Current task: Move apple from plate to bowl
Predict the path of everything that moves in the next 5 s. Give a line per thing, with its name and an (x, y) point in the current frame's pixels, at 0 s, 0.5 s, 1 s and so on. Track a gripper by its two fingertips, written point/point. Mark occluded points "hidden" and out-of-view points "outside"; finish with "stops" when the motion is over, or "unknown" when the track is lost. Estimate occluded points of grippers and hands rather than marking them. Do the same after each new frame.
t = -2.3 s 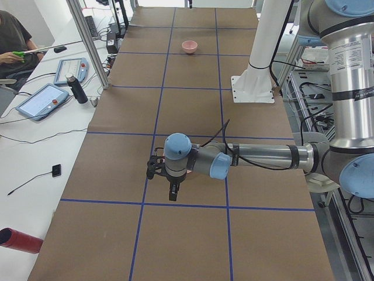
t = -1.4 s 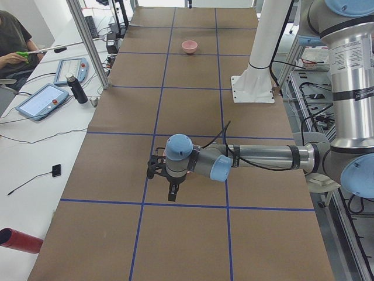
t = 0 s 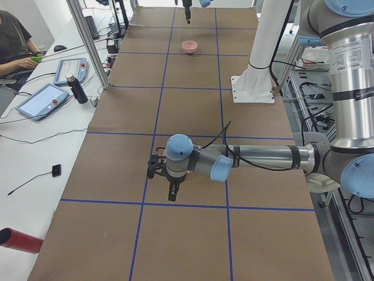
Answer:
small pink bowl: (189, 47) (189, 47) (189, 47) (189, 47) (189, 47) (187, 50) (184, 54) (178, 63) (170, 75) (169, 80) (169, 81)
robot's left gripper: (173, 197)/(177, 178) (171, 197)/(176, 178) (169, 200)/(174, 181) (167, 200)/(173, 181) (167, 200)/(174, 181) (167, 200)/(173, 181) (167, 199)/(172, 179) (161, 182)/(165, 164) (164, 163)/(167, 146) (173, 150)/(175, 135) (180, 152)/(180, 138)
robot's right gripper: (189, 24)/(187, 21) (190, 36)/(189, 32) (190, 44)/(190, 39) (190, 46)/(190, 41) (191, 47)/(191, 44) (191, 46)/(191, 45) (186, 51)/(186, 50) (180, 65)/(180, 65) (172, 75)/(172, 75) (171, 78)/(171, 78) (172, 79)/(172, 79)

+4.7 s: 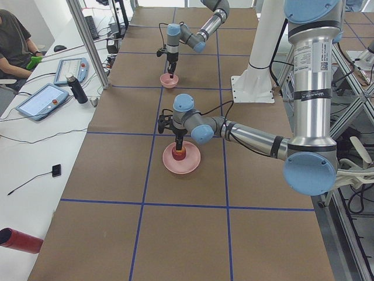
red-yellow apple: (179, 153) (179, 153) (179, 153) (179, 153) (179, 153) (175, 133) (170, 106) (165, 79) stops
robot's left gripper: (178, 149)/(179, 134) (180, 155)/(181, 141) (179, 157)/(180, 143) (178, 158)/(179, 144) (177, 161)/(178, 148) (179, 148)/(180, 137) (171, 105)/(171, 96) (165, 83)/(165, 74) (165, 81)/(165, 73) (167, 83)/(168, 76) (168, 84)/(168, 76)
robot's right gripper: (172, 79)/(172, 78) (172, 79)/(173, 78) (170, 79)/(174, 74) (171, 66)/(174, 62) (171, 55)/(175, 52) (173, 42)/(177, 40) (182, 28)/(182, 24) (185, 23)/(184, 19) stops

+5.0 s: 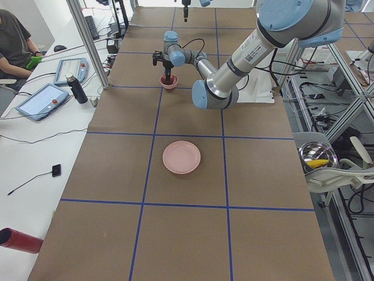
robot's left gripper: (168, 84)/(168, 76) (169, 84)/(168, 75) (171, 89)/(172, 79) (171, 118)/(176, 106) (164, 161)/(172, 146) (161, 178)/(169, 162) (164, 181)/(170, 164) (161, 180)/(165, 162) (148, 186)/(152, 168) (154, 193)/(157, 173) (160, 195)/(162, 175)
robot's right gripper: (186, 23)/(185, 19) (185, 23)/(185, 19) (185, 23)/(184, 19) (185, 23)/(184, 19) (184, 20)/(183, 16) (183, 16)/(182, 11) (181, 14)/(180, 9) (181, 13)/(180, 8) (178, 11)/(178, 6) (177, 8)/(177, 4) (178, 7)/(178, 2)

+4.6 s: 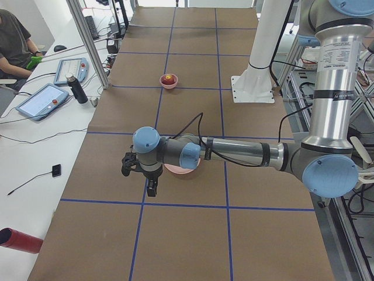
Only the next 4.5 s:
robot's left gripper: (155, 194)/(158, 174) (160, 194)/(162, 174) (165, 196)/(167, 175) (162, 192)/(165, 172) stops

